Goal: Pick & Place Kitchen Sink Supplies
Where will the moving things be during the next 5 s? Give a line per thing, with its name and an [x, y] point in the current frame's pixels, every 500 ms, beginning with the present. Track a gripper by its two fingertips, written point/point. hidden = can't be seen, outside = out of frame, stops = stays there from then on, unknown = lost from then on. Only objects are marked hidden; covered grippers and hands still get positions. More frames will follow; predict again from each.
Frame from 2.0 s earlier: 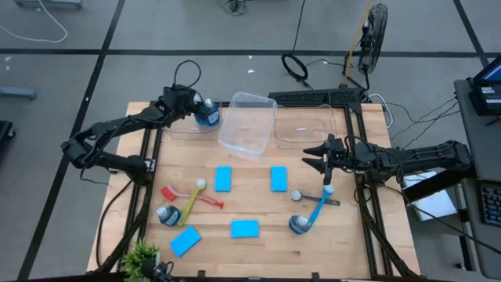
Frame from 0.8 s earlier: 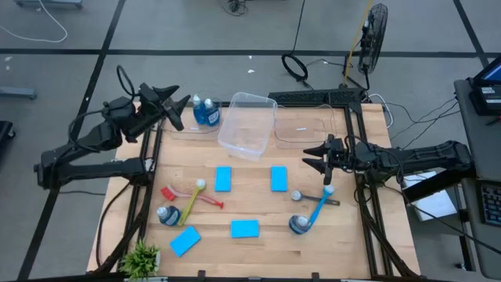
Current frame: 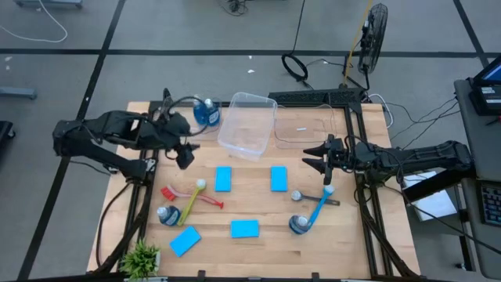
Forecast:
blue dish soap bottle: [168, 215] [168, 215] [168, 215] hidden hidden hidden hidden hidden [158, 222] [189, 192] [196, 144]
robot's left gripper: [193, 135]/[200, 146] [171, 176]/[180, 183] [160, 194]/[172, 200] [157, 205]/[169, 212] [151, 204]/[164, 211] [153, 205]/[165, 212] [155, 205]/[165, 211] [155, 207]/[162, 211] [148, 209]/[155, 213] [176, 188]/[180, 191] [179, 141]/[183, 143]

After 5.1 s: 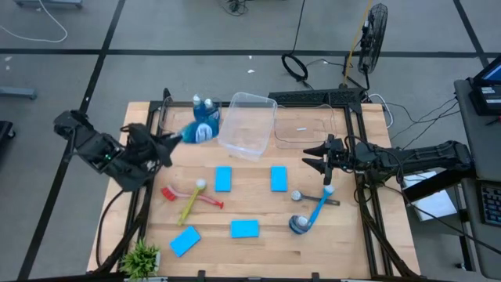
blue dish soap bottle: [196, 133] [185, 118] hidden hidden hidden [185, 107] [186, 107] [188, 109] stops
robot's left gripper: [177, 132]/[182, 135] [171, 110]/[178, 112] [162, 96]/[169, 98] [169, 90]/[176, 92] [176, 90]/[182, 91] [181, 93]/[187, 95] [182, 92]/[188, 94] [185, 94]/[191, 96] [186, 98]/[192, 99] [183, 96]/[194, 99] [174, 84]/[186, 87]

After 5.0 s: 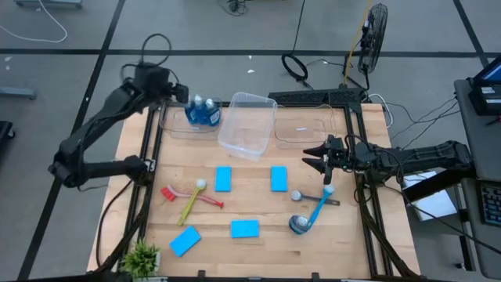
robot's left gripper: [174, 84]/[186, 87] [188, 104]/[195, 110] [192, 127]/[197, 134] [203, 134]/[205, 138] [195, 128]/[198, 132] [195, 130]/[198, 135] stops
robot's right gripper: [302, 158]/[303, 152] [302, 158]/[303, 152] [309, 172]/[306, 165] [314, 189]/[311, 179] [315, 209]/[312, 200] [310, 219]/[308, 210] [305, 224]/[303, 215] [306, 223]/[304, 214] [309, 224]/[307, 216] [309, 225]/[307, 216] [309, 229]/[306, 212]

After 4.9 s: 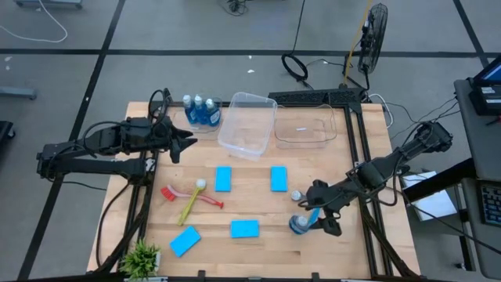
blue dish soap bottle: [300, 224] [300, 224] [300, 224] [300, 224] [299, 224] [299, 224] [299, 223] [290, 215] [272, 196] [262, 184] [255, 186]
robot's left gripper: [194, 133]/[197, 139] [194, 133]/[197, 139] [194, 133]/[197, 139] [194, 133]/[197, 139] [194, 133]/[197, 139] [194, 134]/[197, 140] [194, 134]/[197, 140] [196, 135]/[198, 142] [207, 140]/[207, 148] [231, 150]/[230, 162] [242, 164]/[240, 177]
robot's right gripper: [310, 228]/[307, 211] [310, 233]/[306, 215] [303, 220]/[304, 202] [303, 227]/[303, 209] [300, 227]/[301, 209] [299, 224]/[300, 213] [299, 222]/[300, 215] [293, 211]/[293, 204] [275, 190]/[275, 183] [269, 181]/[269, 174] [260, 181]/[259, 174]

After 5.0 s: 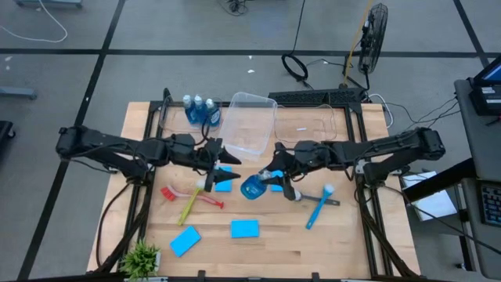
blue dish soap bottle: [255, 186] [250, 184] [248, 187] [246, 189] [244, 190] [243, 191] [243, 192] [232, 182] [194, 136] [176, 116] [180, 114]
robot's left gripper: [242, 163]/[240, 176] [243, 167]/[240, 180] [245, 170]/[243, 182] [245, 169]/[244, 181] [247, 176]/[246, 187] [252, 178]/[249, 188] [251, 181]/[249, 187] [243, 174]/[244, 180] [201, 124]/[207, 130] [175, 103]/[184, 106] [184, 100]/[191, 102]
robot's right gripper: [260, 182]/[260, 175] [253, 180]/[252, 173] [249, 182]/[247, 175] [245, 183]/[244, 177] [244, 182]/[243, 176] [244, 183]/[243, 176] [244, 183]/[243, 176] [251, 185]/[249, 173] [271, 182]/[268, 171] stops

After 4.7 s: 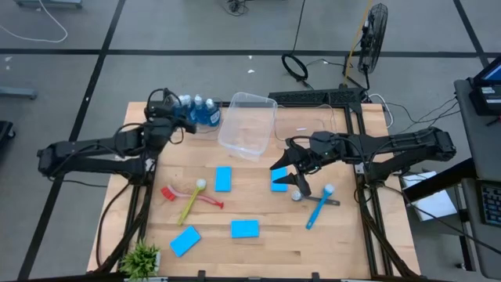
blue dish soap bottle: [176, 113] [182, 114] [187, 116] [191, 117] [195, 118] [198, 123] stops
robot's left gripper: [178, 102]/[187, 105] [187, 100]/[194, 103] [188, 102]/[194, 106] [191, 103]/[198, 107] [195, 105]/[202, 109] [194, 105]/[203, 110] [193, 100]/[202, 105] [192, 91]/[200, 97] [198, 101]/[205, 109] [202, 125]/[205, 131] [198, 143]/[201, 148]
robot's right gripper: [273, 181]/[271, 170] [273, 181]/[271, 169] [271, 176]/[270, 165] [271, 174]/[270, 164] [271, 175]/[270, 164] [271, 174]/[270, 164] [271, 174]/[270, 164] [271, 175]/[271, 164] [288, 174]/[287, 163] [308, 176]/[307, 165] [311, 178]/[310, 168]

